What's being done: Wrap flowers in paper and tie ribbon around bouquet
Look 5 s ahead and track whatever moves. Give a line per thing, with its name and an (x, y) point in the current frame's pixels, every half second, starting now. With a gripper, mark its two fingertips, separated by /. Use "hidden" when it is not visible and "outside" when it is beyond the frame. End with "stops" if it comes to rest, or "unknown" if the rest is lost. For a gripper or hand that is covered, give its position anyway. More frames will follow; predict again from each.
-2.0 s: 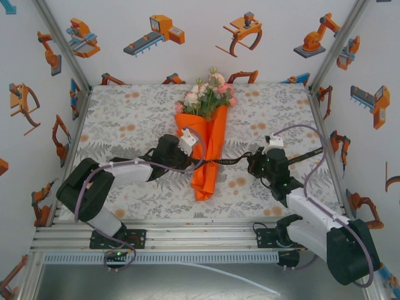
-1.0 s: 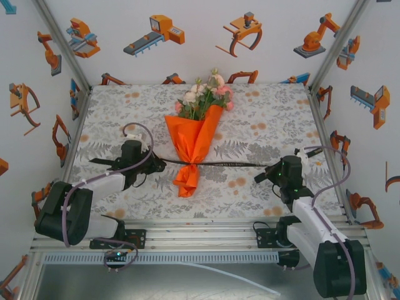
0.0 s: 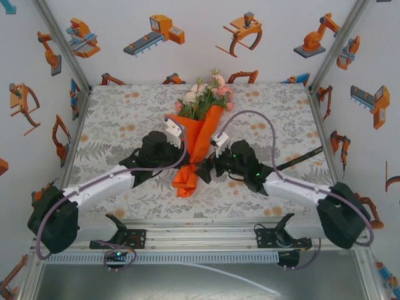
robot's left gripper: (188, 146)/(190, 147) (184, 147)/(188, 149) (165, 142)/(178, 148) (172, 152)/(185, 158) (171, 145)/(171, 145) (174, 138)/(174, 138) (174, 132)/(176, 132) (168, 130)/(179, 135) (175, 132)/(175, 132) stops
robot's right gripper: (195, 163)/(209, 149) (181, 157)/(189, 144) (184, 146)/(185, 144) (185, 144)/(185, 144) (186, 145)/(186, 145) (182, 149)/(191, 140) (184, 138)/(184, 138) (182, 140)/(182, 140) (186, 143)/(193, 135) (248, 142)/(260, 143) (246, 154)/(255, 154)

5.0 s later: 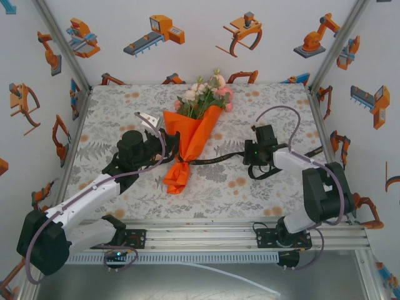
black ribbon: (216, 160) (218, 159) (217, 157) (211, 157) (207, 159) (206, 161) (205, 161) (208, 163) (209, 162) (208, 161) (205, 160)
robot's left gripper: (175, 129)/(175, 129) (181, 131)/(181, 131) (189, 134)/(189, 134) (188, 135)/(188, 135) (188, 137)/(188, 137) (189, 138)/(189, 138) (190, 134)/(190, 134) (175, 127)/(185, 132) (194, 125)/(201, 126) (205, 144)/(207, 144) (188, 128)/(188, 128)
robot's right gripper: (246, 153)/(255, 154) (250, 136)/(250, 136) (230, 132)/(230, 132) (205, 126)/(205, 126) (186, 124)/(192, 124) (204, 143)/(212, 139) (189, 140)/(192, 137) (196, 146)/(196, 146) (199, 151)/(199, 151) stops

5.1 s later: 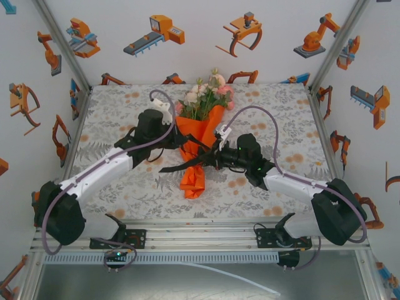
robot's left gripper: (183, 130)/(183, 130) (188, 156)/(188, 156) (211, 161)/(214, 161) (202, 159)/(210, 162) (174, 133)/(183, 131) (184, 136)/(195, 134) (196, 138)/(196, 138) (196, 138)/(196, 138) (194, 137)/(194, 137) (189, 133)/(189, 133) (189, 133)/(189, 133)
robot's right gripper: (201, 148)/(201, 148) (205, 146)/(205, 146) (205, 145)/(205, 145) (206, 145)/(206, 145) (202, 147)/(202, 147) (200, 148)/(200, 148) (200, 149)/(205, 145) (200, 160)/(209, 155) (203, 166)/(204, 165) (199, 151)/(199, 151) (190, 158)/(190, 158)

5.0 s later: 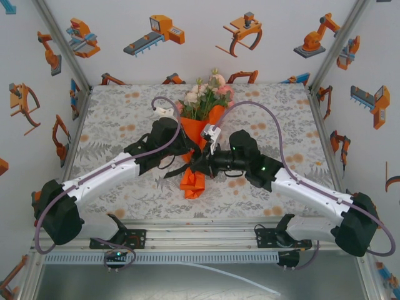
robot's left gripper: (189, 133)/(189, 133) (186, 132)/(186, 132) (184, 134)/(184, 134) (178, 137)/(181, 137) (148, 163)/(156, 161) (174, 130)/(182, 132) (200, 146)/(206, 151) (205, 148)/(206, 149) (205, 142)/(205, 142) stops
robot's right gripper: (190, 158)/(190, 158) (205, 153)/(205, 153) (209, 148)/(209, 148) (204, 158)/(207, 156) (196, 165)/(198, 163) (199, 164)/(199, 164) (202, 166)/(202, 166) (203, 166)/(203, 166) (204, 166)/(204, 166) (206, 160)/(206, 160) (203, 153)/(206, 151)

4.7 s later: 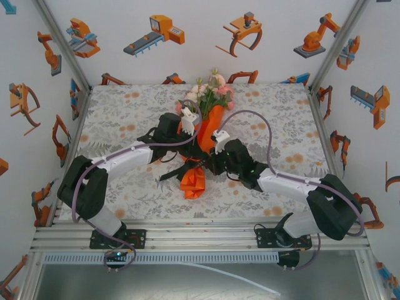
robot's left gripper: (204, 143)/(204, 143) (204, 143)/(204, 143) (203, 142)/(203, 142) (201, 141)/(201, 141) (197, 139)/(201, 140) (193, 140)/(197, 141) (196, 145)/(200, 146) stops
robot's right gripper: (205, 155)/(206, 155) (202, 155)/(207, 153) (204, 152)/(212, 149) (200, 147)/(205, 144) (201, 148)/(201, 148) (201, 150)/(201, 150) (201, 150)/(201, 150) (201, 149)/(201, 149) (200, 154)/(204, 150) (201, 154)/(208, 149) (202, 157)/(208, 153)

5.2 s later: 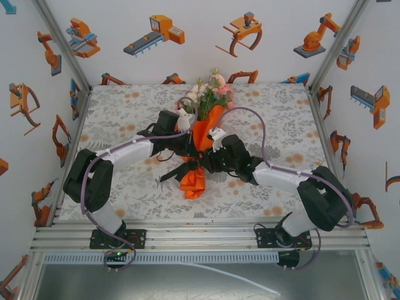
robot's left gripper: (199, 146)/(199, 146) (199, 146)/(199, 146) (199, 145)/(199, 145) (199, 144)/(199, 144) (199, 144)/(199, 144) (192, 143)/(199, 144) (179, 142)/(190, 144) (181, 149)/(189, 150) (175, 152)/(185, 155) (181, 160)/(186, 161) (178, 151)/(178, 151)
robot's right gripper: (202, 156)/(209, 152) (200, 156)/(207, 152) (204, 144)/(211, 142) (204, 154)/(211, 152) (200, 143)/(205, 140) (202, 141)/(202, 141) (204, 136)/(204, 136) (207, 131)/(207, 131) (208, 132)/(208, 132) (208, 133)/(208, 133) (217, 140)/(217, 140)

